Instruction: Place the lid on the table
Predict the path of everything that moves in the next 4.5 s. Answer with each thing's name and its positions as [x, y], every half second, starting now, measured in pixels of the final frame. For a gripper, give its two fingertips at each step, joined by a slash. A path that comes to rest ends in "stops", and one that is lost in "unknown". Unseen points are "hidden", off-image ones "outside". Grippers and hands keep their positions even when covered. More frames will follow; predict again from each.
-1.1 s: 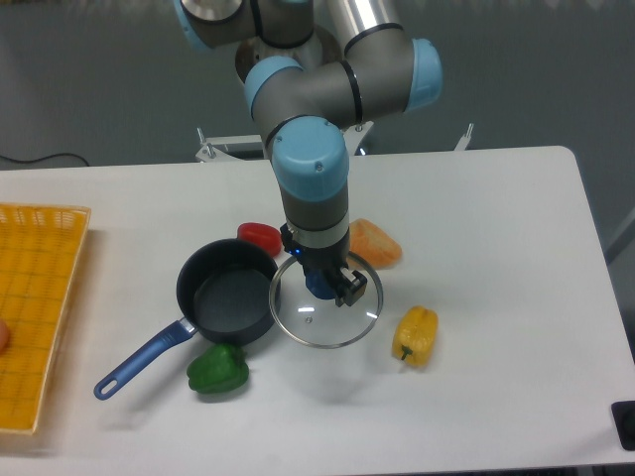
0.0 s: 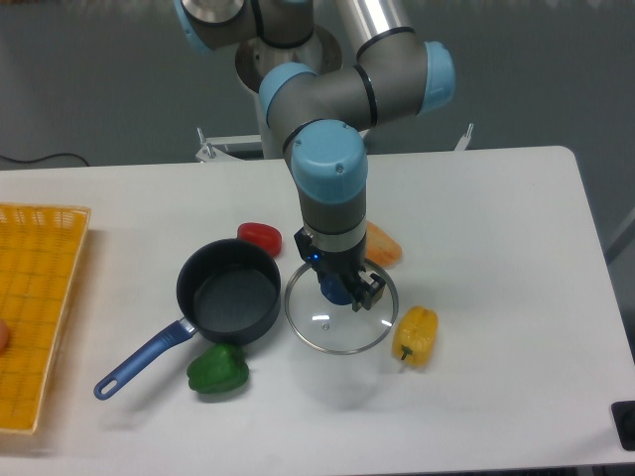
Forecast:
glass lid with blue knob: [341, 305] [347, 328] [346, 344] [340, 352] [331, 354] stops
gripper: [355, 303]/[328, 281] [363, 328]/[333, 309] [364, 340]/[334, 324] [358, 351]/[326, 336] [347, 352]/[316, 339] [346, 352]/[315, 339] [344, 353]/[312, 339] [344, 354]/[311, 340] [344, 355]/[310, 340] [351, 357]/[303, 335]

